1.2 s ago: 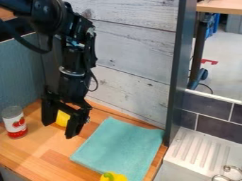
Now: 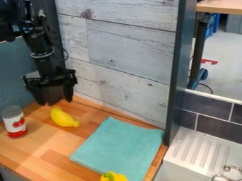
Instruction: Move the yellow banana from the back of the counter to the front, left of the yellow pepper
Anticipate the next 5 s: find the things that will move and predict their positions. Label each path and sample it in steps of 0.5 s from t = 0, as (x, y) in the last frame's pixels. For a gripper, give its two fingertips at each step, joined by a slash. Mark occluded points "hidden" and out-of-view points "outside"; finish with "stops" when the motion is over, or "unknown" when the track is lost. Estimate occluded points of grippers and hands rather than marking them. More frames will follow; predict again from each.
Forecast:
yellow banana: (64, 118) (64, 118) (64, 118) (63, 119) (67, 120) (60, 120) (48, 131) (44, 152) (46, 165) (46, 180) (59, 174)
black robot gripper: (42, 104)/(69, 101) (45, 105)/(71, 99) (46, 111)/(70, 105) (49, 120)/(72, 116) (57, 125)/(75, 121) (50, 128)/(68, 123) (37, 140)/(58, 133) (32, 164)/(53, 152) (35, 173)/(55, 164) (34, 180)/(55, 180) (46, 180)/(65, 172)

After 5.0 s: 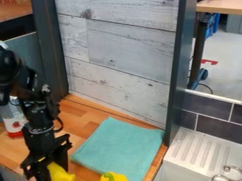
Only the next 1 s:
black robot gripper: (46, 180)/(65, 172) (47, 179)/(66, 170) (45, 168)/(66, 154)

